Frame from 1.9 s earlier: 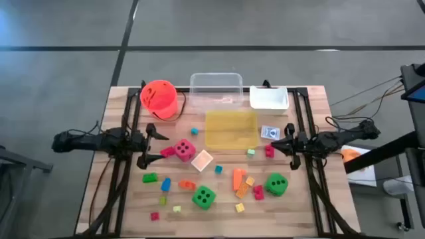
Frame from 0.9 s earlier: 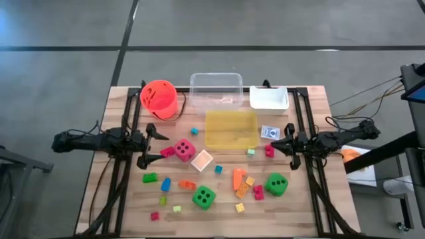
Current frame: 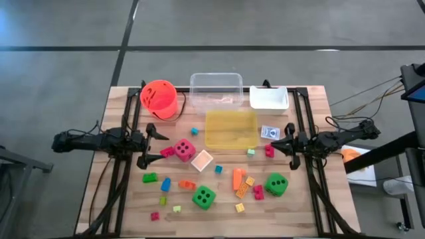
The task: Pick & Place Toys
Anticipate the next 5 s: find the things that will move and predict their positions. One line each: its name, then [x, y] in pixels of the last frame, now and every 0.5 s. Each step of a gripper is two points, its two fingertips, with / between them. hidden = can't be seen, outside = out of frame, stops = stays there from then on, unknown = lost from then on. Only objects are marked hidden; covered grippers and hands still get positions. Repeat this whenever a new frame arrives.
robot's left gripper: [169, 140]/[166, 157] [169, 140]/[166, 157] [169, 140]/[166, 157] [167, 135]/[162, 149] [163, 132]/[159, 147] [167, 130]/[162, 138] stops
robot's right gripper: [271, 145]/[271, 144] [275, 141]/[275, 140] [274, 132]/[274, 131] [271, 131]/[271, 131] [272, 131]/[272, 130] [267, 124]/[267, 123] [262, 130]/[262, 129] [260, 135]/[263, 128] [267, 136]/[269, 124] stops

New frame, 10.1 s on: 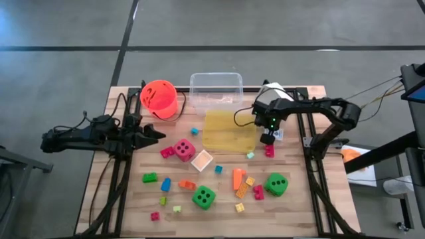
white plastic tub: [274, 99] [273, 100] [273, 102] [275, 110] [275, 110] [276, 110] [269, 110] [266, 107] stops
robot's right gripper: [266, 141]/[271, 129] [266, 140]/[271, 128] [262, 137]/[268, 124] [263, 114]/[273, 102] [275, 109]/[283, 100] [281, 103]/[282, 101] [280, 103]/[280, 103] [279, 104]/[279, 104] [279, 107]/[279, 107] [275, 107]/[276, 107] [272, 109]/[280, 105]

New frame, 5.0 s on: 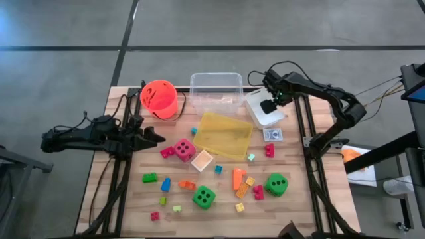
magenta toy brick: [270, 151] [270, 151] [270, 151] [270, 151] [270, 151] [270, 151] hidden [243, 133] [236, 140] [231, 146] [233, 148]
robot's left gripper: [166, 141]/[157, 146] [167, 141]/[159, 146] [173, 143]/[167, 149] [170, 138]/[159, 144] [170, 138]/[158, 143] [170, 138]/[159, 143] [171, 139]/[161, 143] stops
robot's right gripper: [272, 109]/[280, 105] [270, 118]/[280, 116] [269, 145]/[279, 144] [267, 152]/[278, 152] [264, 152]/[274, 152] [265, 152]/[270, 152] [259, 152]/[264, 152] [240, 137]/[245, 134] [233, 149]/[236, 144] [234, 151]/[236, 146] [236, 153]/[237, 148]

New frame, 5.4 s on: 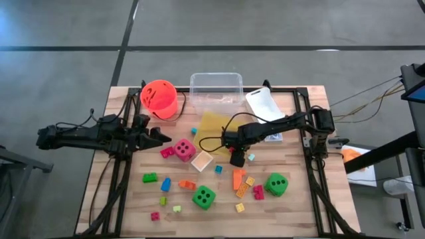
white plastic tub: [265, 108] [265, 108] [265, 107] [264, 107] [266, 105] [267, 103] [271, 101] stops
robot's right gripper: [235, 153]/[237, 148] [235, 156]/[238, 145] [230, 150]/[234, 139] [251, 126]/[252, 125] [257, 125]/[257, 125] [266, 122]/[266, 122] [273, 118]/[273, 118] [277, 118]/[277, 118] [273, 127]/[273, 127] [264, 137]/[269, 129] [266, 143]/[268, 131]

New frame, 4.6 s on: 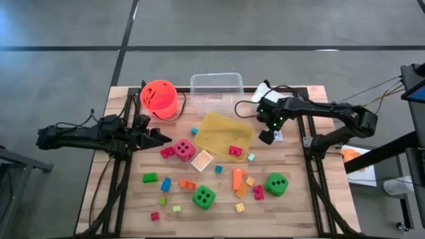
blue playing card box: [273, 135] [273, 135] [273, 135] [273, 135] [273, 135] [272, 138] [270, 125] [273, 104] [275, 102] [277, 110] [278, 119]
white plastic tub: [272, 102] [272, 102] [272, 102] [273, 102] [273, 102] [273, 102] [273, 102] [273, 102] [273, 102] [273, 106] [274, 114]
robot's right gripper: [263, 139]/[269, 130] [266, 143]/[267, 130] [267, 142]/[265, 130] [268, 143]/[267, 130] [267, 142]/[267, 131] [265, 144]/[268, 134] [261, 125]/[268, 118] [264, 97]/[273, 91] [268, 100]/[278, 95] [267, 112]/[275, 104] [269, 123]/[275, 114]

